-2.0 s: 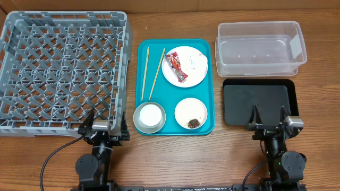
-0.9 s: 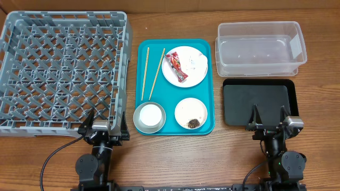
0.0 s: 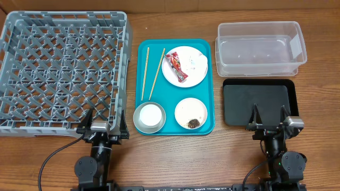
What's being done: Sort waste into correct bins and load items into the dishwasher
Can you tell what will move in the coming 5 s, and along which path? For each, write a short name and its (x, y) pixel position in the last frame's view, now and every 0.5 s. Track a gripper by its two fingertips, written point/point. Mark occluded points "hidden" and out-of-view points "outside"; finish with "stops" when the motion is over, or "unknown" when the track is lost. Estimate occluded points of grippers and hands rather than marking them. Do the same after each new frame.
red snack wrapper: (176, 67) (176, 67) (176, 67) (177, 67) (178, 66) (205, 43) (243, 23) (251, 54) stops
robot's left gripper: (94, 109)/(123, 111) (108, 105)/(137, 116) (105, 77)/(135, 90) (115, 67)/(141, 80) (119, 67)/(142, 75) (121, 70)/(143, 77) (125, 77)/(145, 83) stops
robot's right gripper: (257, 105)/(283, 108) (247, 108)/(270, 103) (245, 65)/(269, 72) (192, 53)/(215, 53) (177, 72)/(188, 72) (189, 59)/(189, 59) (233, 46)/(241, 50) (198, 48)/(209, 48) (185, 59)/(200, 57) (188, 64)/(200, 62) (198, 69)/(198, 69)

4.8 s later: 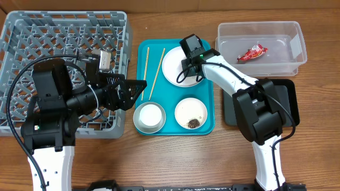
white cup: (150, 115) (150, 115) (150, 115) (150, 115) (150, 115) (150, 115) (150, 115) (150, 116) (154, 109) (160, 99) (164, 91)
robot's left gripper: (125, 77)/(145, 83) (125, 77)/(145, 83) (125, 77)/(145, 83) (125, 77)/(145, 83) (125, 77)/(145, 83) (123, 78)/(144, 82) (85, 85)/(107, 78) (87, 93)/(109, 85) (92, 90)/(113, 85) (113, 76)/(118, 77) (142, 79)/(140, 81)
robot's right gripper: (194, 67)/(198, 67) (198, 67)/(198, 67) (223, 38)/(223, 38) (227, 41)/(238, 44) (182, 78)/(194, 78) (160, 107)/(171, 105) (162, 113)/(171, 111) (160, 114)/(165, 113) (166, 113)/(166, 113) (182, 81)/(182, 81) (179, 82)/(179, 82)

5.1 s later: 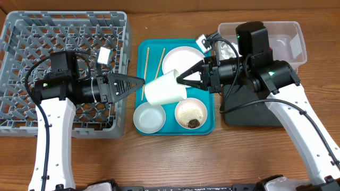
white cup: (165, 89) (162, 77) (158, 79) (153, 85) (147, 86) (147, 85) (140, 85) (105, 88) (65, 107) (56, 115) (59, 118)
robot's left gripper: (144, 80)/(142, 82) (146, 84)/(144, 91) (145, 86)/(144, 94) (146, 85)/(144, 94) (146, 87)/(144, 94) (146, 87)/(144, 93) (144, 86)/(146, 92) (86, 104)/(97, 93) (51, 123)/(64, 106) (47, 125)/(59, 107) (49, 124)/(64, 103)
robot's right gripper: (178, 80)/(178, 80) (177, 71)/(177, 71) (169, 70)/(169, 70) (168, 74)/(168, 74) (158, 78)/(158, 78) (158, 77)/(158, 77) (165, 73)/(171, 70) (182, 88)/(197, 89) (185, 87)/(202, 86) stops

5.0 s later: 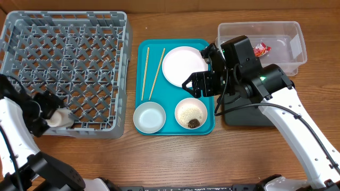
small pinkish-white bowl: (191, 113) (191, 113) (192, 114) (193, 114) (199, 113) (207, 107) (230, 95) (240, 95) (245, 94) (246, 92) (246, 90)
brown food scrap: (194, 124) (194, 124) (194, 124) (196, 124) (200, 123) (209, 115) (227, 102) hidden hidden hidden (256, 115)
white rice: (190, 115) (190, 115) (191, 115) (193, 116) (198, 115) (201, 111) hidden (251, 105) (251, 106) (252, 108) (252, 109)
robot's left gripper: (49, 124)/(64, 103) (79, 79)/(104, 73) (89, 86)/(121, 93) (89, 88)/(121, 95) (89, 88)/(121, 95) (89, 86)/(121, 93) (89, 86)/(121, 92) (90, 85)/(121, 91) (90, 84)/(121, 89) (91, 82)/(121, 87) (91, 82)/(121, 86)
robot's right gripper: (186, 87)/(202, 86) (179, 100)/(195, 99) (178, 109)/(183, 109) (180, 114)/(180, 114) (186, 110)/(186, 110) (192, 105)/(192, 105) (221, 87)/(221, 87) (235, 90)/(235, 90) (250, 90)/(250, 90) (249, 88)/(249, 88) (250, 85)/(250, 85)

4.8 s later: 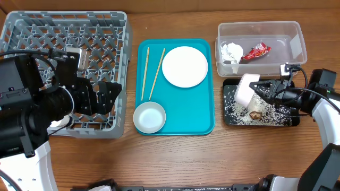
small pinkish-white bowl: (246, 90) (245, 89) (243, 88) (241, 86) (226, 89) (242, 82) (246, 84) (245, 83) hidden hidden hidden
robot's right gripper: (250, 85)/(250, 85) (250, 85)/(250, 85) (247, 84)/(247, 84) (246, 83)/(246, 83) (224, 88)/(224, 88) (241, 78)/(241, 78) (251, 82)/(251, 82) (251, 77)/(251, 77) (228, 89)/(228, 89) (196, 114)/(196, 114) (188, 115)/(195, 113)

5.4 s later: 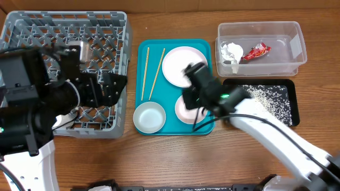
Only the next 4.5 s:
small pinkish-white bowl: (191, 109) (198, 108) stops
wooden chopstick: (157, 74) (157, 74) (157, 74) (157, 74) (155, 73) (148, 65) (123, 60) (113, 67) (112, 74) (112, 79)
robot's left gripper: (100, 76)/(128, 78) (132, 71)/(157, 74) (145, 66)/(162, 67) (150, 78)/(161, 78) (155, 80)/(155, 80) (146, 66)/(146, 66) (111, 59)/(111, 59) (110, 71)/(111, 71) (111, 75)/(115, 75) (140, 64)/(150, 65)
robot's right gripper: (189, 92)/(199, 91) (230, 75)/(249, 82) (230, 79)/(250, 86) stops

